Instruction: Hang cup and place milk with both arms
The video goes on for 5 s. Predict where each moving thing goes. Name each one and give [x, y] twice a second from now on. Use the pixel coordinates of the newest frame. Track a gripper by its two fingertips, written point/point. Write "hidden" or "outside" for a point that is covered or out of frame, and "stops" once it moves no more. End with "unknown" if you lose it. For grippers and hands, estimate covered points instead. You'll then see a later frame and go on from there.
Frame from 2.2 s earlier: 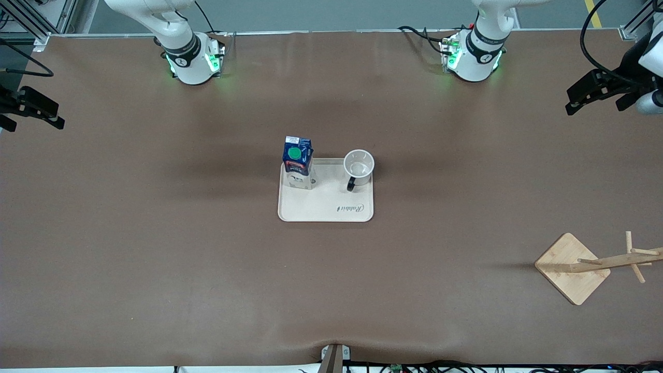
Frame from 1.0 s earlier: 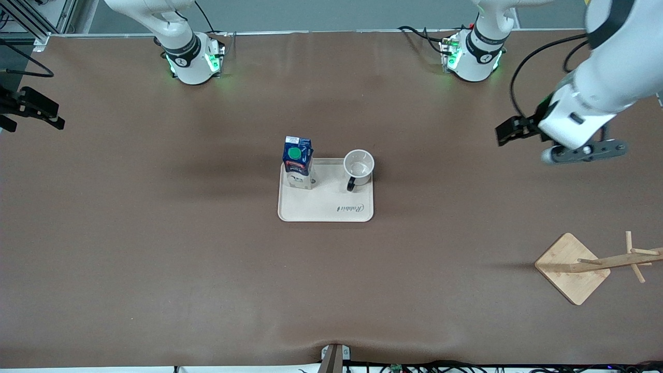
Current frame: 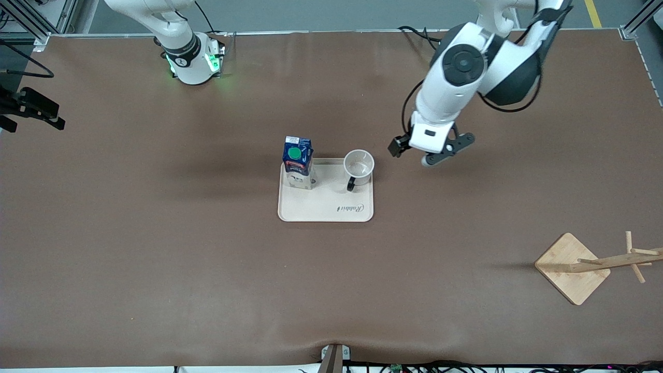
white smiley mug: [358, 168] [358, 168] [357, 169] [355, 174] [363, 188] [409, 212] [488, 240] [522, 244] [555, 247] [586, 249] [595, 242]
robot's left gripper: [398, 154]/[425, 140] [363, 157]/[382, 140] [357, 164]/[370, 150] [362, 160]/[363, 158] [365, 174]/[366, 172] [412, 200]/[413, 198] [486, 221]/[486, 219] [544, 232]/[544, 229] [572, 231]/[571, 229] [581, 230]/[581, 228] [591, 222]/[590, 220]
robot's right gripper: [17, 128]/[62, 126] [17, 128]/[62, 126] [20, 130]/[64, 128] [50, 150]/[91, 146] [80, 159]/[119, 153] [141, 159]/[177, 157] [218, 159]/[251, 161] [260, 156]/[292, 158] [268, 152]/[300, 154] [278, 151]/[309, 154] [279, 152]/[310, 155]

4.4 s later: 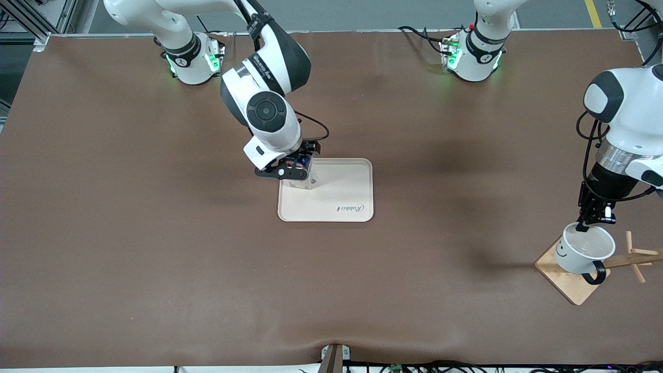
blue and white milk carton: [298, 163] [299, 163] [298, 163] [292, 161] [238, 171] [180, 188] [146, 192] [132, 185] [136, 181] [139, 181] [141, 179]
white smiley mug: [584, 250] [594, 243] [604, 237] [616, 234] [622, 231] [623, 230] [621, 257] [620, 250] [620, 259] [620, 259] [620, 253]
robot's left gripper: [581, 231]/[580, 229] [590, 223]/[589, 222] [600, 217]/[599, 215] [610, 214]/[609, 212] [618, 212]/[617, 211] [620, 210]/[618, 208] [625, 219]/[611, 201] [622, 206]/[614, 176] [606, 180]/[625, 157] [581, 160]/[613, 144] [590, 139]/[629, 129]
robot's right gripper: [278, 151]/[309, 154] [278, 152]/[309, 155] [285, 154]/[309, 156] [280, 153]/[300, 156] [219, 159]/[241, 165] [156, 182]/[178, 186] [117, 188]/[138, 191] [101, 182]/[122, 184] [110, 179]/[129, 180] [114, 179]/[133, 180] [108, 181]/[134, 182]

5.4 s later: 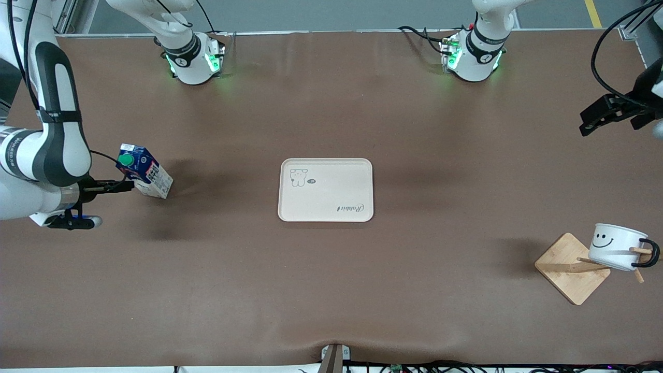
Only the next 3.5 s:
robot's left gripper: [583, 133]/[630, 126] [581, 117]/[628, 113] [569, 100]/[616, 97] [568, 108]/[613, 105] [564, 114]/[609, 112] stops
robot's right gripper: [102, 183]/[131, 184] [95, 188]/[125, 188] [73, 207]/[106, 206] [53, 210]/[91, 207] [37, 156]/[75, 152] [36, 134]/[75, 130] [30, 137]/[71, 132] [22, 136]/[65, 131]

